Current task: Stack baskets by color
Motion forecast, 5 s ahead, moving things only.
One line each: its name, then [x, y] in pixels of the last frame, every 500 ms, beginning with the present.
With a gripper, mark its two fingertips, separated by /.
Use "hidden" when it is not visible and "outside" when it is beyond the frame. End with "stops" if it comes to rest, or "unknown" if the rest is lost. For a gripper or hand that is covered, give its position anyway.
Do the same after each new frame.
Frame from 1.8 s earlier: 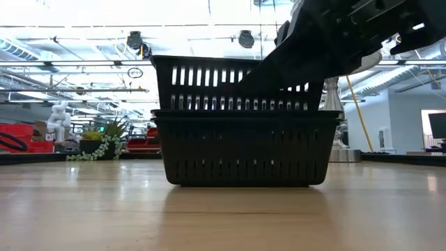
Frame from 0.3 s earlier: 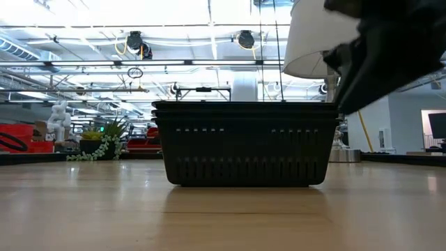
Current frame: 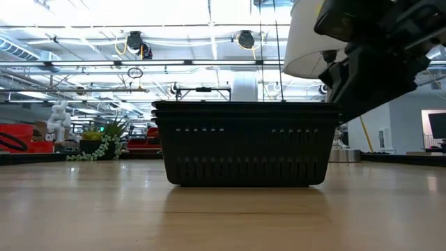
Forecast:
robot's left gripper: outside outside [162, 63]/[163, 61] [164, 115]/[164, 115] [176, 135]/[176, 135] [186, 125]/[186, 125] [183, 131]/[183, 131] [175, 125]/[175, 125] [164, 101]/[164, 100] [150, 31]/[150, 30] [147, 36]/[146, 36]
robot's right gripper: [317, 120]/[316, 121] [315, 116]/[314, 116] [302, 127]/[302, 127] [288, 134]/[287, 134] [281, 129]/[281, 128] [280, 129]/[280, 128] [278, 132]/[278, 131] [274, 132]/[274, 132] [276, 100]/[276, 100] [313, 25]/[312, 26] [336, 36]/[334, 37]

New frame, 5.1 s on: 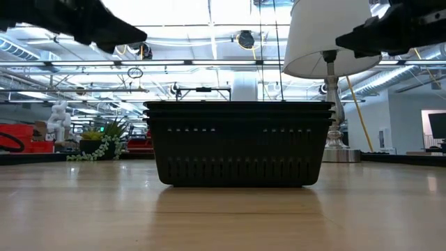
robot's left gripper: [147, 35]/[146, 35] [138, 58]/[137, 57] [133, 65]/[133, 65] [124, 66]/[123, 66] [122, 64]/[122, 64] [122, 64]/[121, 64] [122, 64]/[122, 64] [117, 47]/[117, 47] [99, 43]/[99, 43] [92, 48]/[92, 48] [93, 53]/[92, 53]
robot's right gripper: [336, 34]/[335, 35] [348, 48]/[347, 49] [351, 60]/[349, 61] [357, 48]/[355, 48] [365, 43]/[363, 44] [359, 55]/[358, 55] [352, 63]/[352, 63] stops

